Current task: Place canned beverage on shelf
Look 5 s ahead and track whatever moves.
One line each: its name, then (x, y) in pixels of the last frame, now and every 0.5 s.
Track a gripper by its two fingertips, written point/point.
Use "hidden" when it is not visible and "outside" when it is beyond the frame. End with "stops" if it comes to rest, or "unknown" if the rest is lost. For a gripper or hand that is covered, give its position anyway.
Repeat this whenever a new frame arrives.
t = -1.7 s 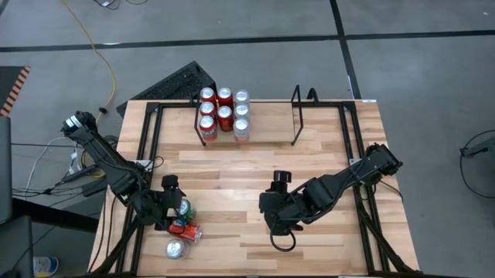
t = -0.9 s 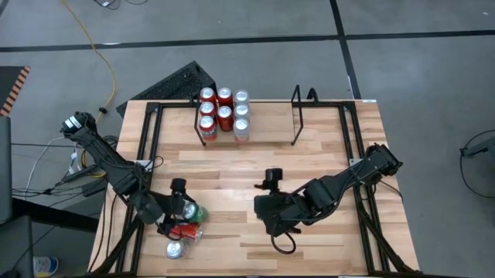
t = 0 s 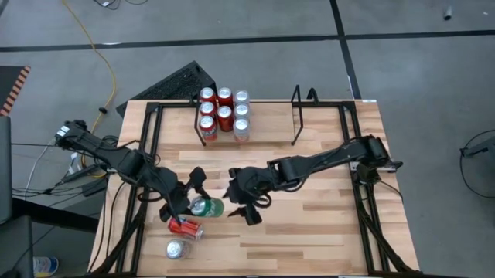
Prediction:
green soda can: (207, 207) (210, 205) (211, 213) (213, 216) (216, 213) (220, 213) (223, 213) (223, 207) (227, 196) (246, 160) (260, 131)
red Fanta can: (186, 228) (187, 224) (189, 219) (192, 214) (194, 208) (197, 202) (200, 194) (204, 183) (208, 173) (213, 161) (217, 152)
robot's left gripper: (209, 200)/(198, 213) (213, 201)/(200, 213) (216, 209)/(201, 220) (217, 211)/(203, 219) (218, 209)/(205, 216) (223, 211)/(209, 217) (227, 211)/(213, 216) (229, 208)/(215, 214) (216, 187)/(209, 202) (189, 158)/(189, 180) (185, 163)/(184, 186)
robot's right gripper: (229, 217)/(224, 201) (237, 220)/(231, 204) (235, 223)/(228, 207) (232, 221)/(224, 206) (226, 220)/(217, 200) (224, 224)/(216, 203) (227, 229)/(219, 209) (224, 223)/(219, 207) (218, 211)/(214, 195) (222, 178)/(222, 161) (251, 142)/(257, 128)

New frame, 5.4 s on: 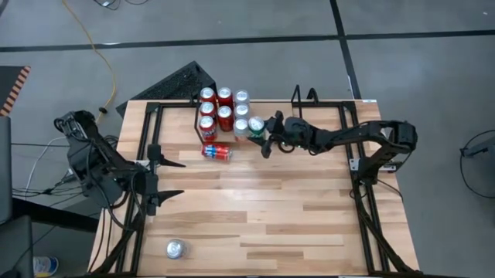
robot's right gripper: (248, 135)/(254, 124) (255, 133)/(260, 123) (253, 134)/(257, 125) (253, 133)/(260, 121) (253, 133)/(260, 120) (260, 130)/(267, 115) (271, 130)/(273, 127) (272, 133)/(272, 133) (267, 135)/(267, 135) stops

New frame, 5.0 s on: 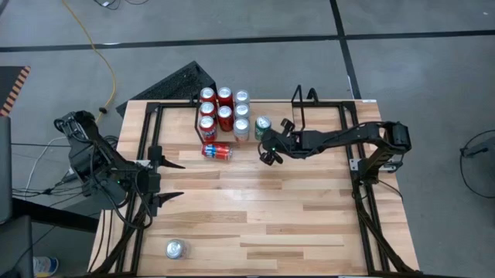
robot's left gripper: (186, 169)/(185, 192) (186, 169)/(185, 192) (186, 170)/(184, 193) (186, 170)/(184, 193) (186, 170)/(184, 193) (181, 157)/(184, 179) (195, 162)/(196, 181) (206, 156)/(205, 175) (212, 161)/(211, 179) (204, 165)/(204, 184) (196, 162)/(197, 180)
robot's right gripper: (266, 137)/(266, 137) (263, 139)/(263, 139) (273, 132)/(273, 132) (270, 132)/(270, 132) (270, 133)/(270, 133) (263, 146)/(264, 145) (264, 171)/(266, 157) (265, 176)/(268, 161) (268, 178)/(271, 163) (243, 175)/(246, 160) (222, 162)/(226, 149)

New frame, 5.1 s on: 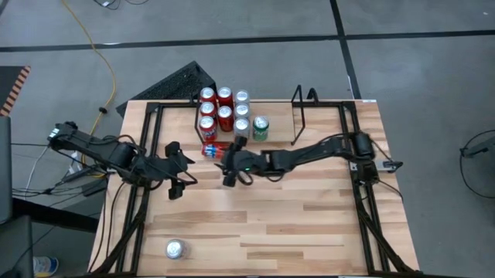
red Fanta can: (217, 151) (217, 151) (217, 151) (217, 152) (217, 153) (217, 158) (217, 164) (217, 163) (215, 172) (211, 183) (212, 189)
robot's left gripper: (195, 163)/(197, 181) (194, 163)/(195, 181) (193, 163)/(194, 181) (193, 163)/(194, 181) (193, 162)/(195, 180) (193, 162)/(195, 180) (193, 160)/(195, 178) (186, 154)/(189, 173) (188, 165)/(184, 182) (191, 177)/(183, 193) (204, 181)/(194, 199)
robot's right gripper: (216, 163)/(220, 150) (215, 161)/(218, 149) (216, 164)/(219, 149) (217, 161)/(220, 146) (217, 159)/(221, 144) (218, 164)/(222, 151) (218, 177)/(221, 166) (218, 170)/(226, 159) (217, 179)/(225, 168) (214, 189)/(221, 178) (215, 198)/(221, 186)

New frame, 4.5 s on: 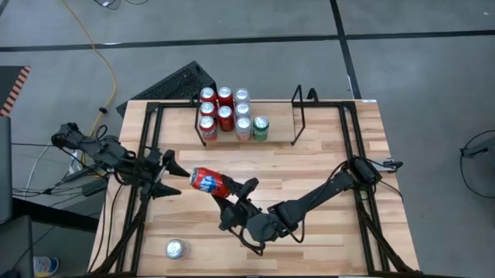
red Fanta can: (211, 182) (212, 188) (213, 194) (214, 195) (214, 194) (213, 189) (212, 184) (212, 191) (211, 198) stops
robot's left gripper: (190, 176)/(182, 192) (203, 181)/(194, 199) (208, 186)/(198, 205) (212, 186)/(202, 205) (212, 186)/(204, 203) (211, 183)/(206, 199) (208, 178)/(206, 194) (202, 186)/(197, 203) (211, 191)/(205, 207) (214, 191)/(207, 207) (216, 189)/(210, 206)
robot's right gripper: (214, 189)/(221, 177) (214, 198)/(221, 186) (215, 199)/(221, 187) (216, 200)/(221, 187) (215, 202)/(221, 186) (217, 204)/(222, 187) (216, 210)/(221, 192) (215, 211)/(216, 192) (213, 210)/(214, 192) (215, 212)/(214, 191) (214, 209)/(215, 188)

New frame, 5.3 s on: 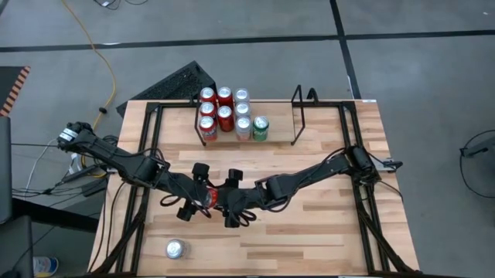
red Fanta can: (213, 198) (213, 201) (219, 203) (241, 180) (264, 157) (268, 122) (268, 100) (265, 97) (265, 100) stops
robot's left gripper: (217, 189)/(211, 207) (218, 191)/(211, 209) (219, 192)/(212, 211) (214, 191)/(208, 210) (206, 182)/(200, 202) (205, 179)/(199, 200) (205, 176)/(200, 197) stops
robot's right gripper: (214, 204)/(216, 187) (214, 203)/(216, 191) (218, 205)/(221, 193) (233, 193)/(240, 184) (258, 159)/(267, 151) (267, 125)/(274, 117) (267, 102)/(274, 96) (264, 98)/(271, 93) (263, 102)/(269, 97) (264, 105)/(271, 100) (262, 108)/(270, 102)

